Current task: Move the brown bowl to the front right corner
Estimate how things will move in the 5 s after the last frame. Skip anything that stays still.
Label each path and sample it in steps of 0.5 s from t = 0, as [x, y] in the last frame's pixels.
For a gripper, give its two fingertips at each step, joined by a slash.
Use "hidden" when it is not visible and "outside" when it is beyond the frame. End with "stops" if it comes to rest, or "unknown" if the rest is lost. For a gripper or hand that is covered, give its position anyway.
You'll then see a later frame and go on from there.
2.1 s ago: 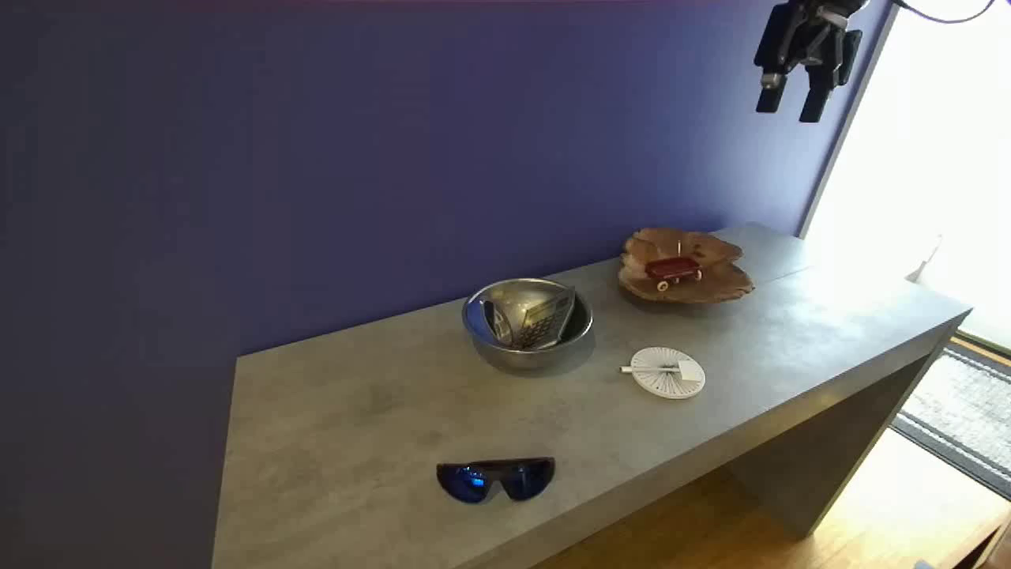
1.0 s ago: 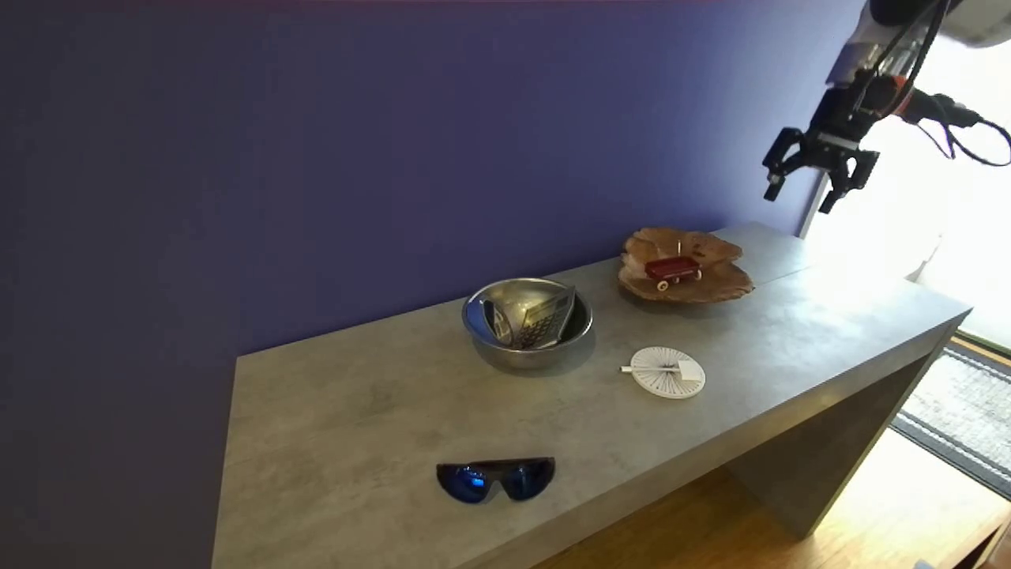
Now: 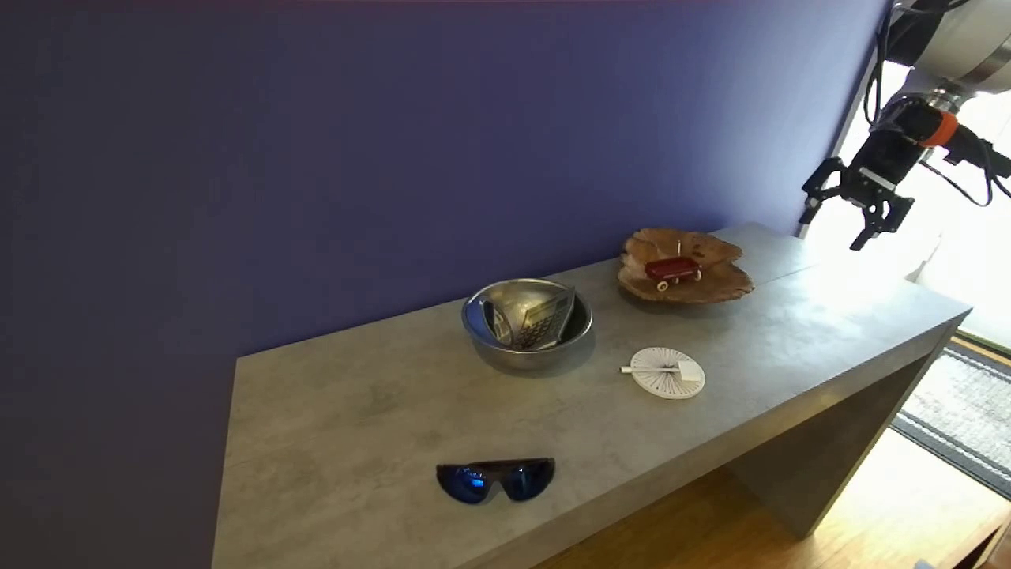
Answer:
brown wooden bowl: [684, 266] [684, 266] [684, 266] [684, 266] [684, 266] [684, 266] [684, 266] [684, 266] [679, 265] [686, 254] [736, 239]
red toy wagon: [673, 272] [673, 272] [673, 272] [673, 272] [673, 272] [673, 272] [673, 272] [673, 272] [668, 271] [673, 258] [721, 244]
gripper: [854, 251]/[807, 228] [865, 266]/[823, 235] [827, 246]/[799, 204] [791, 244]/[781, 198] [783, 254]/[772, 211] [750, 275]/[736, 238] [747, 275]/[730, 243] [735, 287]/[723, 264] [720, 286]/[716, 279] [720, 280]/[718, 277] [774, 262]/[773, 258]

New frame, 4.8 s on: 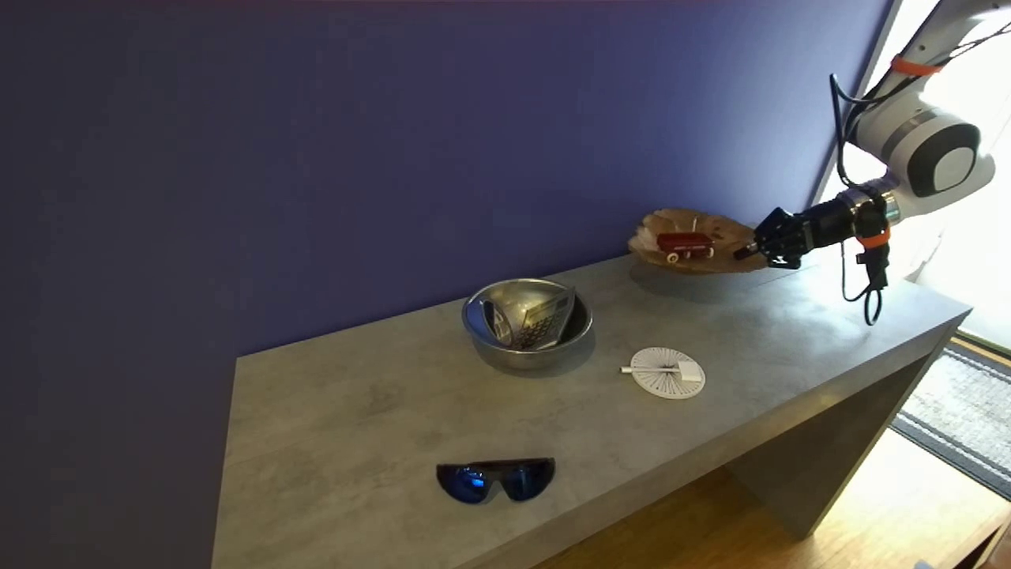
brown wooden bowl: [698, 242] [788, 236] [807, 242] [833, 242] [857, 248] [856, 246] [883, 260] [895, 273] [890, 273] [884, 273] [881, 275]
red toy wagon: [684, 245] [772, 242] [790, 250] [821, 252] [852, 254] [851, 254] [883, 267] [899, 279] [894, 279] [887, 279] [885, 281]
gripper: [740, 265]/[738, 261] [840, 256]/[839, 253] [853, 262]/[852, 258] [880, 257]/[881, 254] [902, 260]/[903, 256] [899, 255]/[899, 252] [927, 258]/[929, 255] [939, 275]/[941, 273] [925, 273]/[927, 271] [920, 273]/[922, 270] [912, 277]/[920, 266]

